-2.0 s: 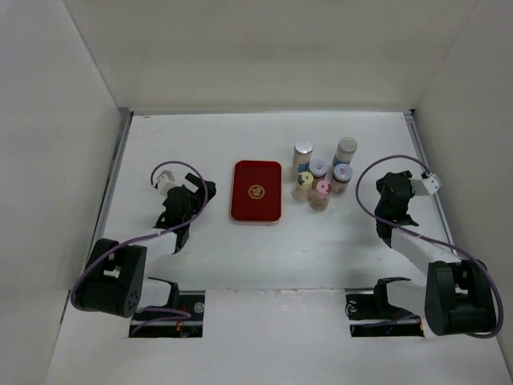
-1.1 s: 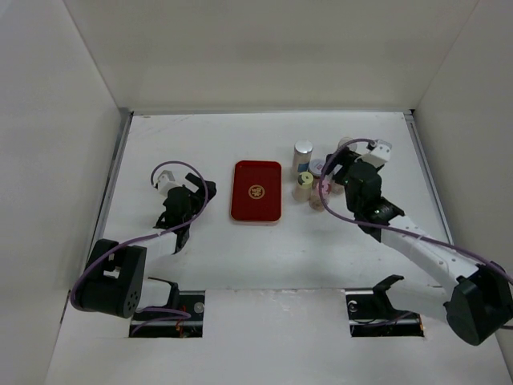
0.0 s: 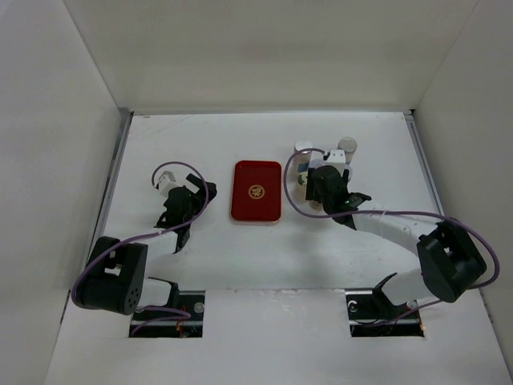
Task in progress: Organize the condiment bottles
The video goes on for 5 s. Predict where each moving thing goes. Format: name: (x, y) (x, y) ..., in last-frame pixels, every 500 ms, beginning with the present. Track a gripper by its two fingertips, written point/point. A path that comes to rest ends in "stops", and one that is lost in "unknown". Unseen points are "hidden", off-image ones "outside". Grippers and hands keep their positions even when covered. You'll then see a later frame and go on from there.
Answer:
pink-capped spice bottle: (320, 196) (315, 196) (265, 175) (248, 164) stops
yellow-capped spice bottle: (303, 187) (303, 187) (303, 187) (303, 187) (303, 187) (303, 187) (303, 187) (300, 183) (269, 162) stops
robot's right gripper: (312, 187)/(331, 187) (309, 188)/(325, 188) (245, 164)/(260, 161) (244, 159)/(257, 157) (238, 159)/(257, 155) (285, 153)/(310, 152) (291, 174)/(313, 173) (293, 173)/(306, 172) (264, 153)/(277, 152) (260, 153)/(279, 152) (287, 133)/(312, 134)

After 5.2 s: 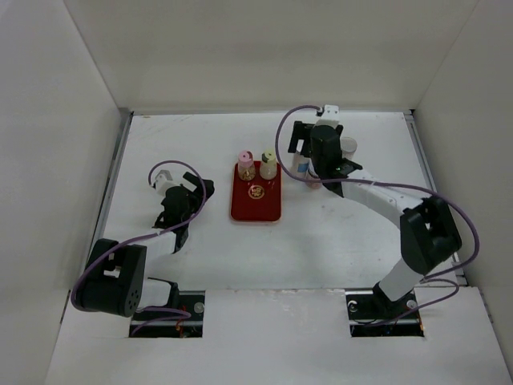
tall silver-lidded bottle with blue label: (301, 159) (301, 157) (283, 164) (257, 173) (244, 177) stops
tall silver-lidded bottle with blue label: (344, 154) (344, 154) (344, 154) (344, 154) (344, 154) (344, 154) (344, 154) (344, 154) (318, 149) (287, 164) (271, 176)
robot's right gripper: (292, 137)/(319, 139) (293, 146)/(311, 146) (281, 141)/(300, 140) (235, 170)/(252, 164) (232, 168)/(251, 162) (252, 147)/(277, 141) (340, 135)/(366, 142) (339, 141)/(358, 147) (337, 131)/(355, 136) (274, 157)/(292, 155) (263, 164)/(280, 161)

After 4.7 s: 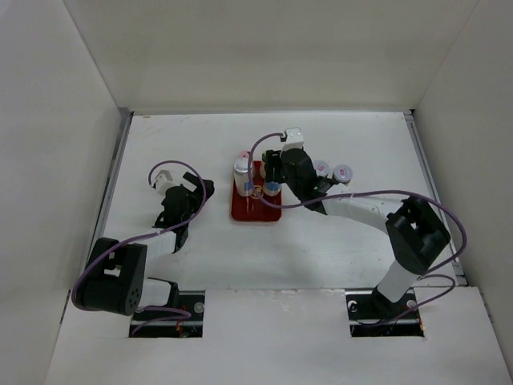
short white-lidded jar: (317, 174) (317, 174) (317, 174) (317, 174) (316, 174) (307, 182) (267, 206) (249, 203) (242, 201) stops
robot's left gripper: (195, 198)/(211, 182) (195, 197)/(211, 181) (194, 193)/(209, 178) (198, 187)/(213, 175) (194, 198)/(210, 183) (194, 191)/(209, 177) (195, 193)/(209, 179) stops
robot's right gripper: (266, 165)/(283, 162) (259, 163)/(279, 160) (279, 148)/(305, 146) (306, 160)/(330, 163) (310, 166)/(328, 169) (308, 172)/(327, 174) (257, 195)/(275, 190) (239, 196)/(256, 191) (231, 192)/(254, 184) (325, 155)/(351, 163) (333, 163)/(356, 170)

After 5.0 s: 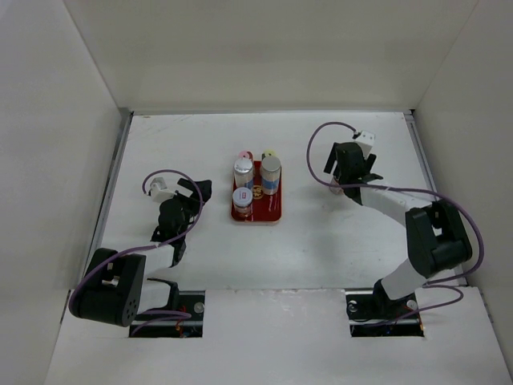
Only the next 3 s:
short white-lidded jar: (341, 179) (334, 182) (271, 200) stops
robot's right gripper: (333, 163)/(356, 170) (329, 171)/(347, 176) (263, 190)/(281, 187) (257, 193)/(277, 189) (274, 171)/(302, 170) (313, 187)/(335, 194) (318, 183)/(320, 184)

